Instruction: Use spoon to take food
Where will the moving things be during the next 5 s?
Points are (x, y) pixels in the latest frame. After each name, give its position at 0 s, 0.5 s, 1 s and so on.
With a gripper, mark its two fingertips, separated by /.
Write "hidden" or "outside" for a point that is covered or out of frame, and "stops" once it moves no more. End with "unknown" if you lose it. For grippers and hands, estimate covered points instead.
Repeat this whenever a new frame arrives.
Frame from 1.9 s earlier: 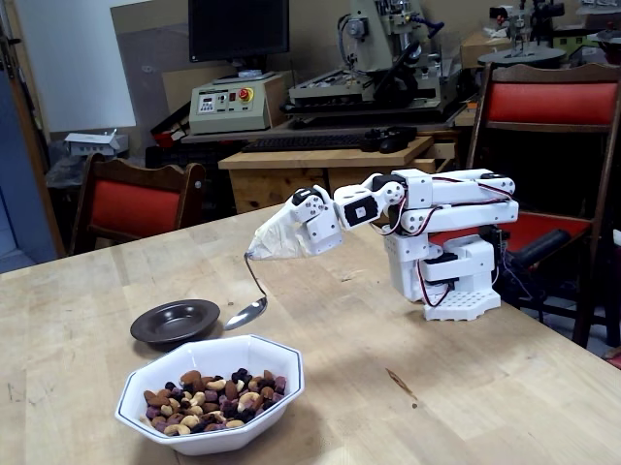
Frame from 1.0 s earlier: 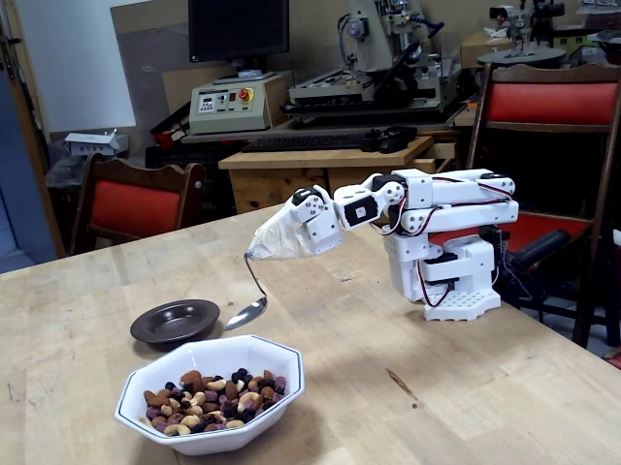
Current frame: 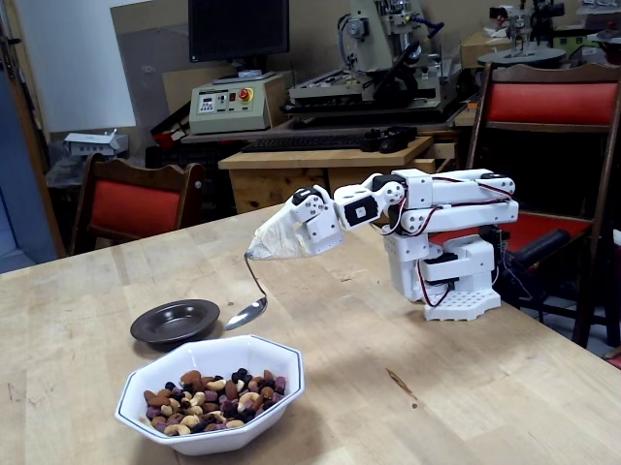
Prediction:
bent metal spoon: (251, 300) (251, 300) (226, 258) (236, 251) (263, 278) (291, 311) (238, 278) (233, 306) (245, 335) (244, 353) (234, 365)
gripper: (251, 255)/(251, 255) (251, 255)/(251, 255) (243, 219)/(243, 219) (242, 182)/(242, 182) (261, 167)/(261, 167) (273, 252)/(273, 252) (216, 215)/(216, 215) (208, 257)/(208, 257) (213, 302)/(213, 302) (248, 343)/(248, 343) (221, 336)/(221, 336)

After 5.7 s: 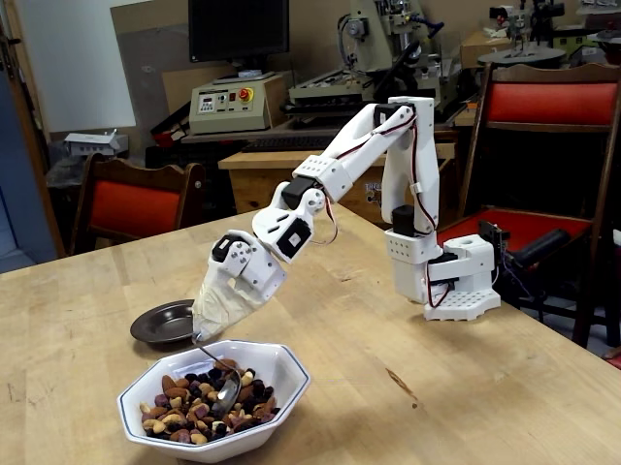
bent metal spoon: (221, 383) (238, 358) (240, 358) (234, 373) (220, 384) (214, 387) (209, 378) (203, 352) (194, 312) (178, 280) (161, 256)
small portion of nuts and dried fruit: (201, 410) (201, 409) (201, 409) (201, 411) (199, 412) (197, 411) (194, 403) (190, 377) (175, 333) (156, 296) (140, 271)
gripper: (190, 334)/(190, 334) (222, 293)/(222, 293) (239, 279)/(239, 279) (247, 340)/(247, 340) (222, 358)/(222, 358) (202, 330)/(202, 330) (195, 313)/(195, 313) (211, 281)/(211, 281) (212, 244)/(212, 244) (194, 200)/(194, 200) (180, 193)/(180, 193)

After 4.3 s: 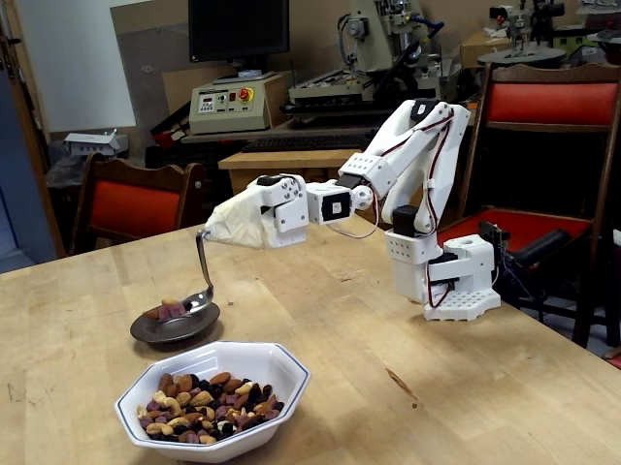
bent metal spoon: (189, 293) (165, 265) (159, 248) (171, 254) (186, 259) (193, 260) (199, 270) (197, 270) (182, 258) (179, 253) (178, 252)
small portion of nuts and dried fruit: (167, 310) (144, 281) (139, 263) (154, 267) (171, 272) (179, 273) (187, 283) (185, 283) (170, 271) (166, 264) (165, 264)
gripper: (206, 212)/(206, 212) (184, 196)/(184, 196) (175, 187)/(175, 187) (182, 204)/(182, 204) (188, 206)/(188, 206) (191, 203)/(191, 203) (192, 227)/(192, 227) (193, 230)/(193, 230) (178, 213)/(178, 213) stops

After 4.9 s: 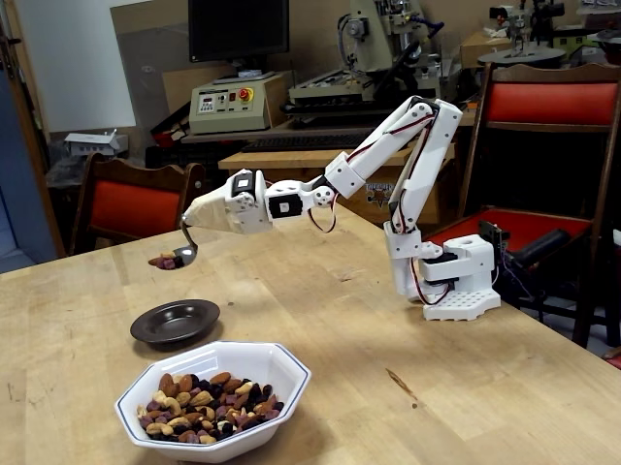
bent metal spoon: (179, 251) (173, 263) (172, 259) (172, 256) (171, 252) (171, 247) (171, 251) (192, 292) (189, 264) (199, 242) (234, 250)
small portion of nuts and dried fruit: (166, 262) (157, 276) (171, 298) (181, 316) stops
gripper: (176, 212)/(176, 212) (174, 221)/(174, 221) (174, 222)/(174, 222) (174, 222)/(174, 222) (175, 222)/(175, 222) (175, 223)/(175, 223) (175, 222)/(175, 222) (177, 233)/(177, 233) (178, 209)/(178, 209) (194, 189)/(194, 189) (235, 171)/(235, 171)

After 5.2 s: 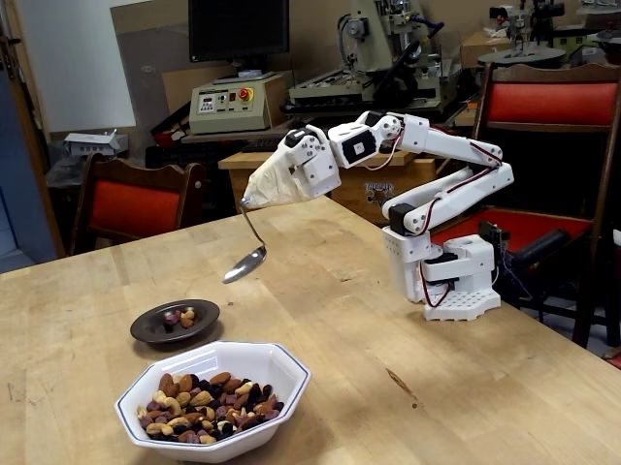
bent metal spoon: (248, 252) (262, 221) (269, 264) (247, 256) (251, 280) (251, 281) (246, 275) (237, 282) stops
gripper: (245, 187)/(245, 187) (272, 156)/(272, 156) (269, 202)/(269, 202) (257, 185)/(257, 185) (256, 214)/(256, 214) (256, 216)/(256, 216) (255, 209)/(255, 209) (250, 227)/(250, 227) stops

